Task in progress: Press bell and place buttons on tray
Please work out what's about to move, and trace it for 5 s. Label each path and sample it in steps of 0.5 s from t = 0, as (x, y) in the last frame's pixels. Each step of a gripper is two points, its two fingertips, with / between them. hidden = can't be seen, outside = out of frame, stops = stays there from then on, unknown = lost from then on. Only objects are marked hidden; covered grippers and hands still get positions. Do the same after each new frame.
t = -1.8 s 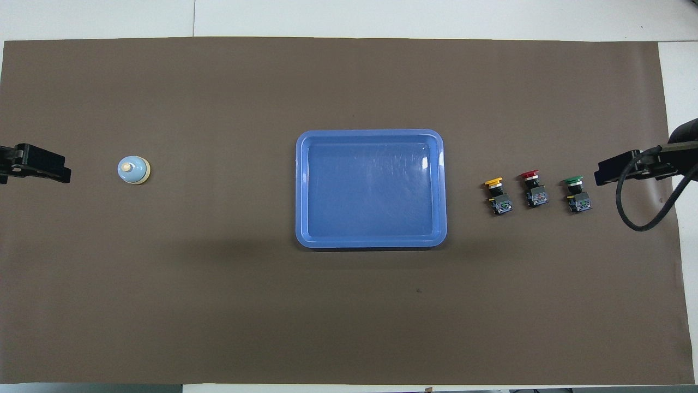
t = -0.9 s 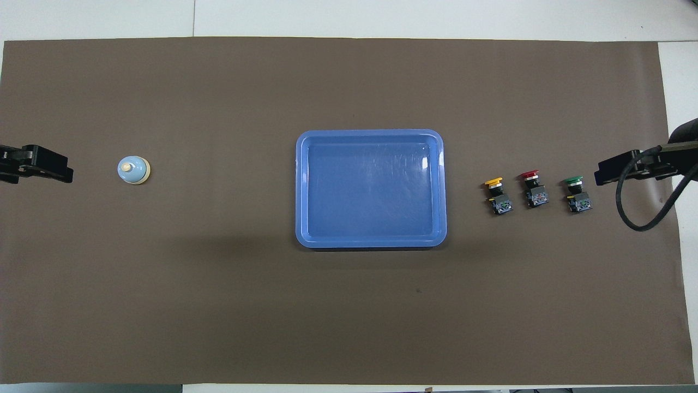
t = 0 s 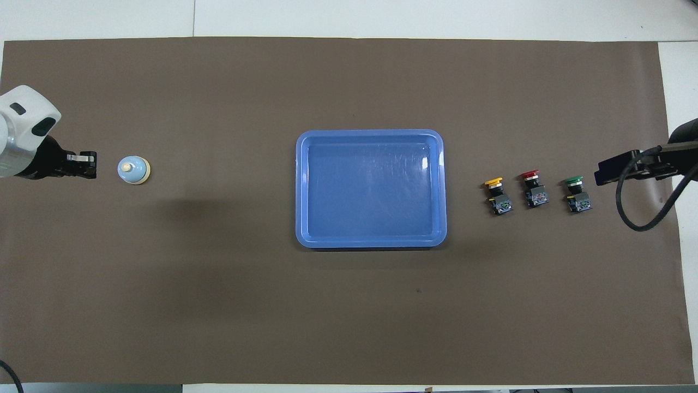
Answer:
robot's left gripper: (88, 172)/(88, 172) (114, 158)/(114, 158) (124, 161)/(124, 161) (123, 161)/(107, 162) (96, 171)/(44, 175) (74, 199)/(17, 205) (85, 207)/(26, 214) (74, 206)/(15, 212) stops
robot's right gripper: (658, 173)/(601, 178) (658, 173)/(601, 178) (658, 173)/(601, 178) (658, 173)/(601, 178) (658, 173)/(601, 178) (658, 173)/(601, 178) (658, 173)/(601, 178) (657, 173)/(600, 178) (648, 167)/(596, 170) (612, 162)/(568, 164) (615, 185)/(574, 184)

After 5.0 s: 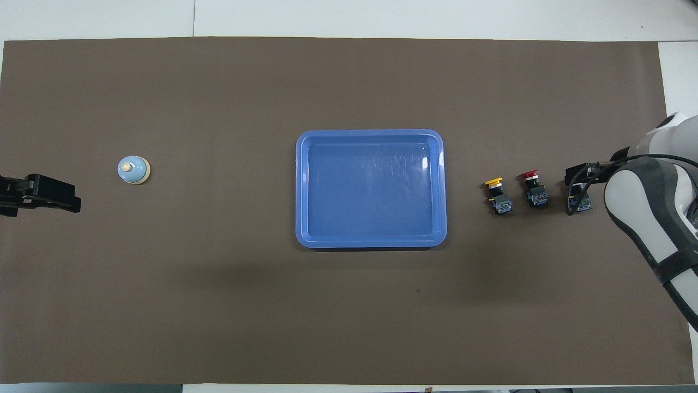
green push button: (577, 194) (577, 194) (577, 194) (577, 194) (575, 192) (559, 179) (500, 171) hidden hidden hidden hidden
robot's right gripper: (615, 186)/(574, 184) (608, 197)/(569, 194) (603, 201)/(565, 198) (593, 204)/(565, 202) (585, 201)/(568, 200) (580, 183)/(562, 183) (505, 182)/(487, 179) (445, 202)/(427, 198) (428, 213)/(410, 210) (429, 214)/(412, 214) (432, 215)/(415, 216)

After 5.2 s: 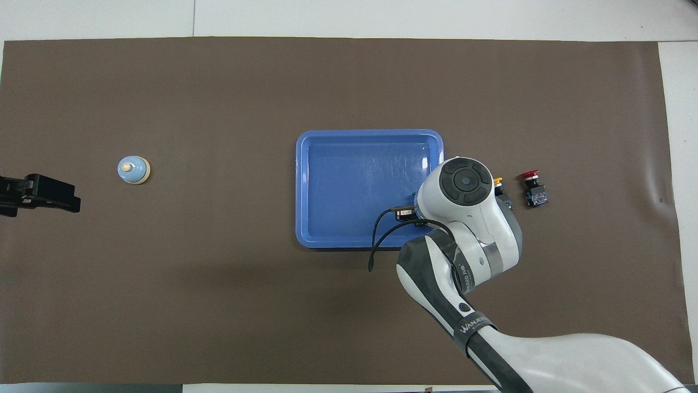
robot's right gripper: (433, 217)/(416, 218) (441, 219)/(409, 219) (460, 209)/(421, 207) (487, 191)/(446, 189) (540, 182)/(498, 179) (559, 182)/(520, 186) (559, 185)/(521, 191) (560, 190)/(523, 197) (555, 194)/(521, 200) (545, 196)/(529, 198) (531, 191)/(514, 193)

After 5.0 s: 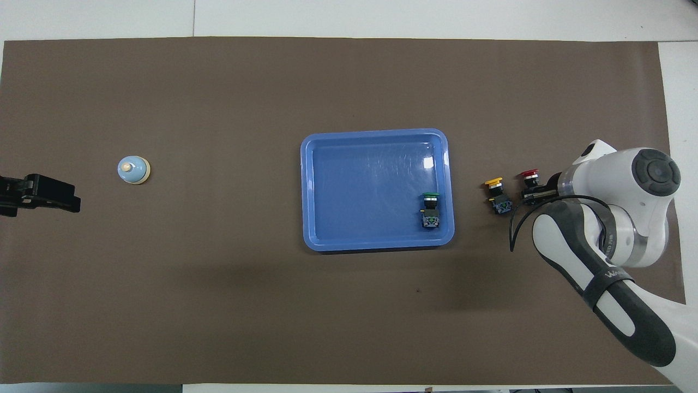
red push button: (533, 187) (466, 181) (413, 189) hidden hidden hidden (386, 204) stops
robot's right gripper: (535, 192)/(519, 194) (474, 193)/(457, 191) (423, 204)/(405, 202) (397, 214)/(380, 211) (402, 218)/(373, 214) (420, 212)/(381, 205) (501, 173)/(458, 175) (535, 177)/(496, 184) (530, 192)/(492, 199) (525, 200)/(489, 207) (515, 204)/(492, 209)

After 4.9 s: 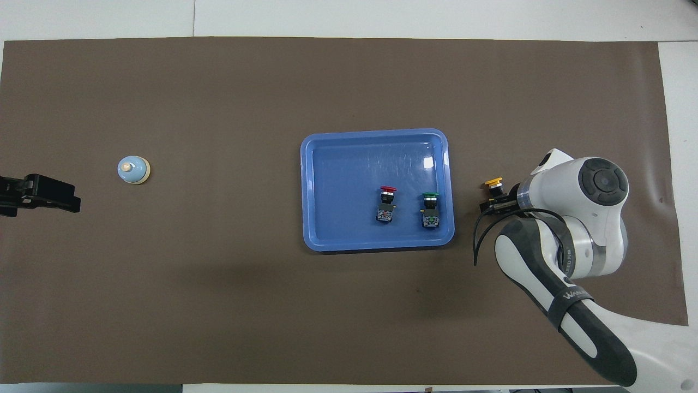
yellow push button: (498, 196) (498, 185) (451, 179) hidden hidden hidden hidden hidden (348, 194) stops
robot's right gripper: (519, 203)/(490, 209) (512, 198)/(496, 201) (465, 189)/(446, 188) (390, 195)/(372, 192) (369, 198)/(352, 195) (359, 206)/(342, 203) (370, 207)/(338, 200) (398, 190)/(359, 181) (491, 178)/(441, 173) (622, 187)/(567, 191) (669, 188)/(609, 196)

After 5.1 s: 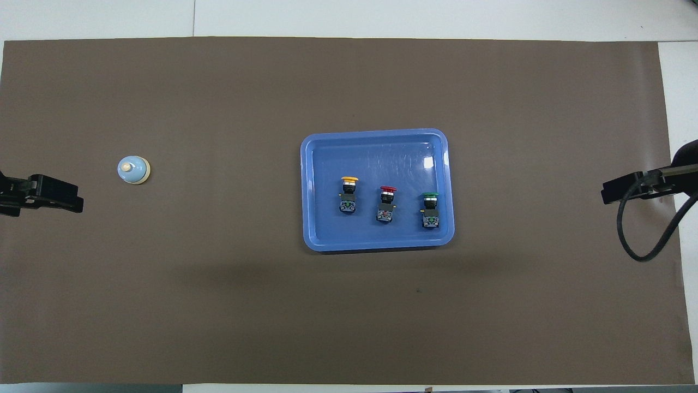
robot's left gripper: (75, 205)/(16, 209) (74, 192)/(16, 197) (59, 191)/(47, 192) (93, 171)/(92, 171) (113, 168)/(112, 168) (119, 168)/(119, 168) (81, 162)/(74, 162) (60, 183)/(6, 186) (60, 181)/(1, 184) (53, 174)/outside (58, 176)/outside

